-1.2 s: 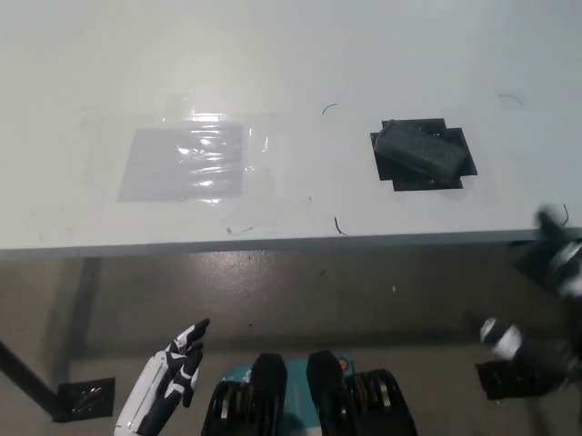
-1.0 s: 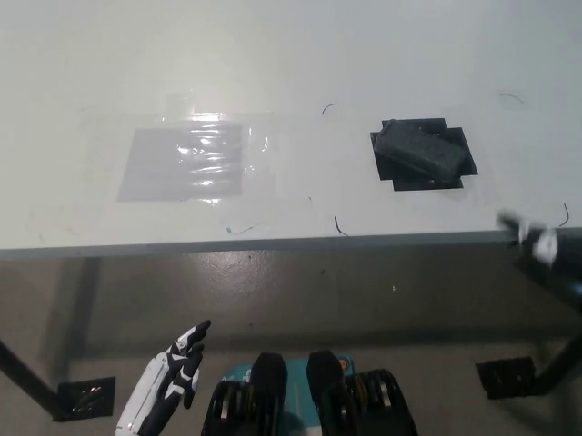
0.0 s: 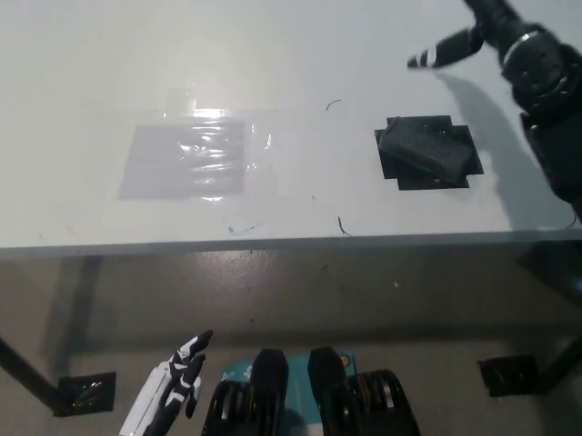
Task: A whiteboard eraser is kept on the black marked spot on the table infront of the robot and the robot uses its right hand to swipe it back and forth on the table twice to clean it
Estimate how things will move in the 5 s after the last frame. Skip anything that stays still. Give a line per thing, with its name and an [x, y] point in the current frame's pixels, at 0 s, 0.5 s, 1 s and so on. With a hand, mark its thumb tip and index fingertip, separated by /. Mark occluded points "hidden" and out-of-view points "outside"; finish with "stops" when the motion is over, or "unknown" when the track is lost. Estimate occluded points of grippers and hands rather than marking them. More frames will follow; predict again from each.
dark whiteboard eraser: [422, 151] [422, 151] [422, 151] [422, 151] [422, 151] [427, 146] [432, 145] [399, 146] [287, 172] [274, 177] [387, 154]
left robot hand: [189, 416]/[212, 332] [206, 405]/[222, 339] [226, 387]/[234, 345] [226, 386]/[234, 344] [219, 382]/[234, 339] [218, 378]/[236, 334] [219, 374]/[239, 330] [216, 372]/[238, 328] [206, 356]/[214, 307] [202, 347]/[204, 294] [200, 346]/[204, 294]
right robot hand: [408, 64]/[441, 0] [403, 123]/[420, 43] [394, 168]/[407, 97] [390, 183]/[422, 118] [395, 180]/[430, 118] [414, 169]/[441, 116] [424, 163]/[448, 110] [385, 169]/[412, 116] [277, 197]/[299, 149] [268, 201]/[284, 155] [383, 179]/[401, 123]

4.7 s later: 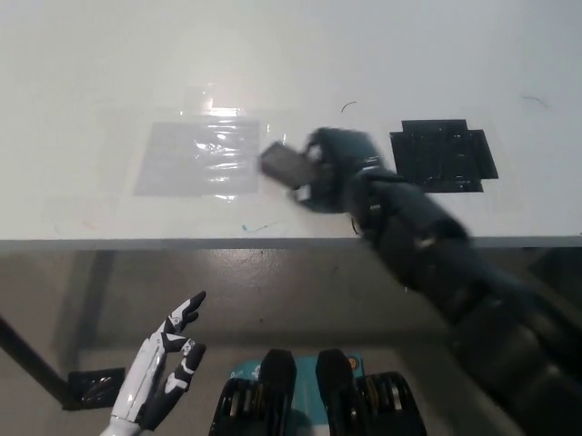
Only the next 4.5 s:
dark whiteboard eraser: [299, 172] [445, 143] [479, 140] [459, 136] [466, 136] [452, 135] stops
left robot hand: [202, 345]/[205, 292] [198, 347]/[203, 294] [197, 352]/[200, 300] [196, 351]/[198, 298] [195, 353]/[198, 303] [200, 357]/[199, 311] [202, 361]/[199, 318] [200, 370]/[201, 322] [194, 407]/[213, 334] [190, 429]/[220, 342]
right robot hand: [294, 194]/[307, 149] [443, 169]/[464, 106] outside outside [481, 176]/[495, 101] [485, 232]/[516, 154] [501, 349]/[534, 270] [426, 433]/[433, 345] [396, 419]/[419, 324] [378, 411]/[410, 312]

